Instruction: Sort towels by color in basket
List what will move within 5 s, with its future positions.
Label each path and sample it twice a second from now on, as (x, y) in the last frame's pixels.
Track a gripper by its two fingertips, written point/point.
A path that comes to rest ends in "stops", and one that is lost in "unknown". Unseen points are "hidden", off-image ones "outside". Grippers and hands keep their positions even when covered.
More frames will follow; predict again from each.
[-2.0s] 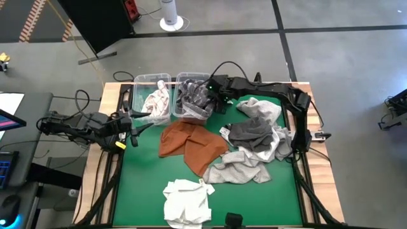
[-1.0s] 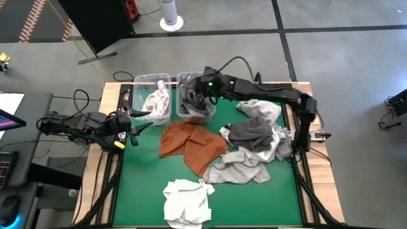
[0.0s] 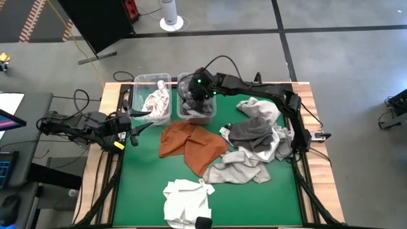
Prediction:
robot's right gripper: (190, 97)/(191, 94) (204, 97)/(208, 87) (186, 104)/(188, 93) (198, 108)/(200, 99) (191, 91)/(195, 81) (190, 94)/(193, 84) (198, 104)/(200, 95) (193, 86)/(196, 75) (194, 105)/(197, 96) (194, 94)/(197, 84) (195, 94)/(199, 84)

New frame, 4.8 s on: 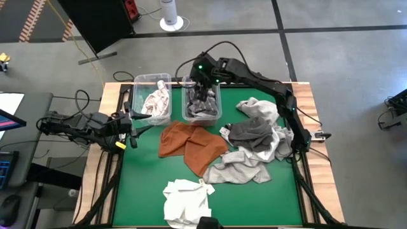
white towel: (187, 204) (187, 204) (187, 204) (187, 204) (187, 204) (187, 204) (187, 204) (187, 204) (187, 204) (187, 201) (185, 186)
robot's left gripper: (152, 117)/(154, 125) (152, 117)/(154, 125) (152, 117)/(154, 125) (152, 118)/(154, 126) (160, 120)/(161, 128) (178, 133)/(178, 141) (180, 144)/(179, 152) (179, 175)/(174, 181) (179, 200)/(174, 206) (183, 204)/(178, 211) (180, 195)/(180, 195)
robot's right gripper: (194, 89)/(198, 78) (198, 109)/(200, 100) (200, 87)/(204, 77) (221, 88)/(227, 77) (225, 112)/(230, 101) (225, 119)/(231, 109) (222, 129)/(228, 118) (224, 136)/(229, 124) (232, 129)/(240, 120) (232, 136)/(240, 126) (233, 136)/(241, 126)

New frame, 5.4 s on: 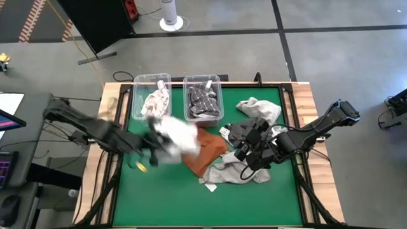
white towel: (174, 139) (153, 96) (152, 98) (152, 100) (151, 102) stops
robot's left gripper: (175, 138)/(175, 138) (148, 89)/(148, 89) (150, 79)/(150, 79) (156, 89)/(156, 89) (155, 104)/(156, 105) (153, 103)/(156, 109) (153, 96)/(156, 102) (154, 112)/(156, 117) (157, 114)/(159, 119) (161, 90)/(163, 97) (161, 103)/(163, 108)

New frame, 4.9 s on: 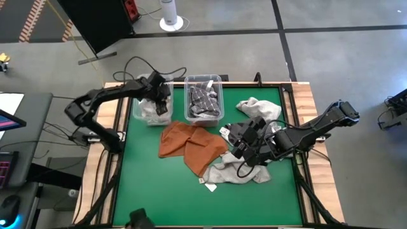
robot's left gripper: (163, 99)/(165, 105) (161, 93)/(163, 99) (159, 97)/(161, 103) (160, 99)/(162, 106) (168, 122)/(168, 130) (171, 131)/(171, 140) (169, 139)/(168, 147) stops
robot's right gripper: (230, 134)/(237, 124) (230, 134)/(237, 123) (230, 134)/(237, 124) (229, 138)/(236, 127) (217, 153)/(221, 141) (206, 162)/(207, 151) (205, 163)/(205, 155) (204, 156)/(204, 156) (203, 156)/(203, 149) (203, 153)/(204, 140) (206, 158)/(205, 148)

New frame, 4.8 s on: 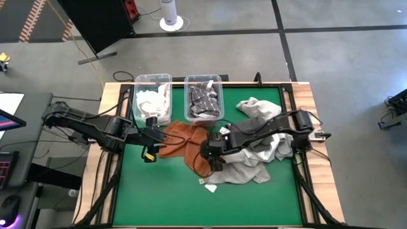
rust orange towel: (192, 144) (191, 143) (185, 141) (199, 110) (206, 79) (204, 89) (202, 99) (203, 102) (203, 104) stops
robot's left gripper: (167, 138)/(167, 146) (167, 138)/(166, 146) (167, 136)/(167, 145) (172, 128)/(172, 137) (179, 119)/(180, 128) (170, 103)/(173, 111) (165, 103)/(168, 111) (166, 104)/(168, 112) stops
robot's right gripper: (206, 160)/(205, 149) (204, 153)/(204, 148) (206, 135)/(206, 135) (215, 64)/(216, 63) (206, 53)/(207, 53) (198, 69)/(199, 69) (200, 97)/(200, 97) (201, 108)/(202, 105) (199, 105)/(202, 95) (199, 117)/(201, 109) (199, 99)/(202, 90)

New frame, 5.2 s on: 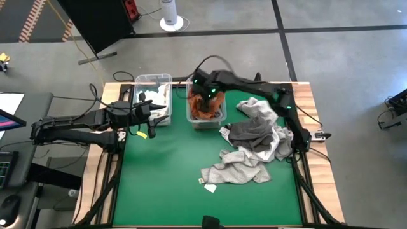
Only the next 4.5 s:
dark gray towel: (251, 134) (251, 134) (251, 134) (251, 134) (251, 134) (237, 118) (222, 78) (210, 86) (209, 97) (211, 103)
robot's right gripper: (200, 105)/(202, 96) (201, 108)/(204, 99) (234, 103)/(239, 93) (246, 137)/(249, 127) (250, 137)/(250, 135) (232, 107)/(232, 107) (226, 29)/(226, 28) (200, 62)/(201, 62) (200, 101)/(200, 100) (204, 112)/(205, 108)

